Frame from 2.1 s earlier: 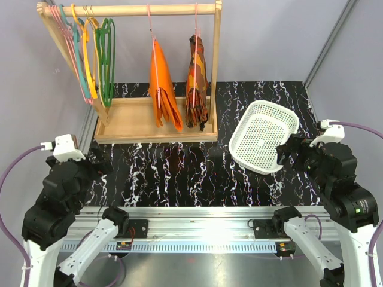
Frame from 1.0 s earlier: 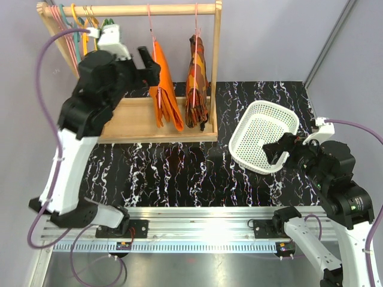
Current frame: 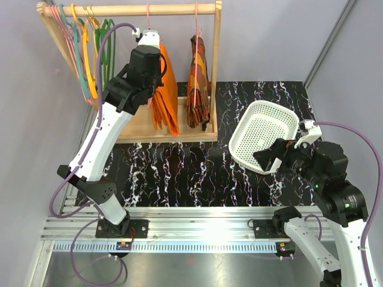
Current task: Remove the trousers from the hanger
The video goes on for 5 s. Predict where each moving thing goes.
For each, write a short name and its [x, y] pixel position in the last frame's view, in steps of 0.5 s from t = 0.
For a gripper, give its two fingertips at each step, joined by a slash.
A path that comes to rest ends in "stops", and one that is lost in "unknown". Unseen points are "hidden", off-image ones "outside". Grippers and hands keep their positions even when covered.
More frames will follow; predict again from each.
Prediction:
orange trousers: [164, 93] [169, 88] [167, 83] [158, 85] [153, 120] [160, 134] [160, 132] [154, 131] [150, 131] [145, 130] [148, 128]
pink wire hanger: [154, 60] [157, 58] [152, 58] [141, 66] [136, 104] [140, 117] [140, 116] [134, 114] [130, 113] [126, 110] [126, 108]
robot's left gripper: [151, 74]/[151, 74] [156, 70]/[156, 70] [155, 61]/[156, 61] [143, 75]/[143, 75] [141, 116]/[142, 116] [145, 129]/[146, 129] [147, 127]/[147, 127] [141, 125]/[141, 125] [137, 124]/[137, 124] [135, 120]/[135, 120] [136, 119]/[136, 119]
robot's right gripper: [254, 153]/[274, 152] [256, 156]/[276, 156] [255, 159]/[275, 159] [248, 158]/[265, 153] [220, 157]/[232, 151] [182, 177]/[197, 159] [163, 153]/[183, 139] [149, 151]/[169, 138] [142, 151]/[162, 137] [141, 148]/[161, 133] [139, 150]/[158, 135]

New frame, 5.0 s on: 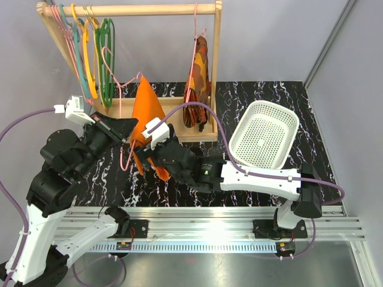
orange trousers: [148, 128] [148, 127] [147, 126] [146, 125] [144, 122] [148, 123] [153, 130] [159, 129] [169, 113] [228, 103] [251, 113]
pink wire hanger: [126, 108] [126, 108] [124, 106] [124, 106] [123, 104] [123, 104] [128, 108] [132, 112] [130, 118] [127, 120] [126, 118]
robot's left gripper: [136, 119]/[136, 119] [135, 118]/[135, 118] [134, 118]/[134, 118] [134, 117]/[134, 117] [132, 116]/[132, 116] [131, 119]/[131, 119] [129, 122]/[129, 122] [131, 130]/[132, 130] [129, 134]/[129, 134] [123, 138]/[124, 138] [122, 137]/[123, 137]
robot's right gripper: [138, 150]/[158, 135] [141, 149]/[159, 135] [146, 147]/[163, 132] [137, 142]/[154, 126] [134, 133]/[144, 123] [140, 131]/[141, 129] [148, 129]/[150, 127] [154, 118]/[155, 116] [173, 88]/[175, 86] [239, 60]/[242, 58] [275, 82]/[278, 81]

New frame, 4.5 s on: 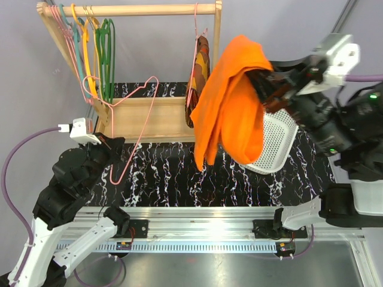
orange trousers: [232, 103] [252, 113] [273, 124] [278, 136] [272, 138] [271, 137] [268, 137] [266, 138] [265, 138] stops
pink wire hanger: [127, 120] [126, 118] [125, 116] [127, 117] [131, 121] [125, 119] [123, 120] [121, 121] [123, 119] [124, 118] [126, 109]
robot's left gripper: [123, 138]/[123, 138] [123, 137]/[123, 137] [123, 133]/[123, 133] [124, 134]/[125, 134] [128, 137]/[128, 137] [121, 136]/[121, 136] [117, 137]/[118, 137] [117, 138]/[117, 138] [119, 137]/[119, 137] [116, 135]/[116, 135] [119, 132]/[119, 132]
robot's right gripper: [246, 59]/[249, 57] [272, 86]/[275, 84] [277, 104]/[280, 103] [289, 120]/[292, 120] [280, 122]/[282, 122] [270, 118]/[272, 118] [256, 120]/[257, 120] [248, 120]/[258, 118] [261, 104]/[282, 107] [252, 130]/[269, 134] [253, 124]/[271, 130]

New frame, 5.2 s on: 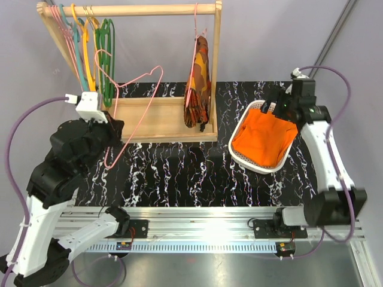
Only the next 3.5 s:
pink wire hanger: [129, 102] [139, 78] [155, 52] [164, 53] stops
robot's left gripper: [123, 122]/[123, 122] [130, 95]/[130, 95] [148, 69]/[148, 69] [157, 66]/[159, 66] [132, 99]/[158, 98] [106, 143]/[131, 140] [102, 156]/[126, 153] [103, 154]/[127, 151]
robot's right gripper: [262, 108]/[282, 115] [267, 132]/[287, 136] [252, 149]/[267, 149] [252, 159]/[267, 157] [265, 159]/[285, 158] [279, 156]/[304, 157] stops

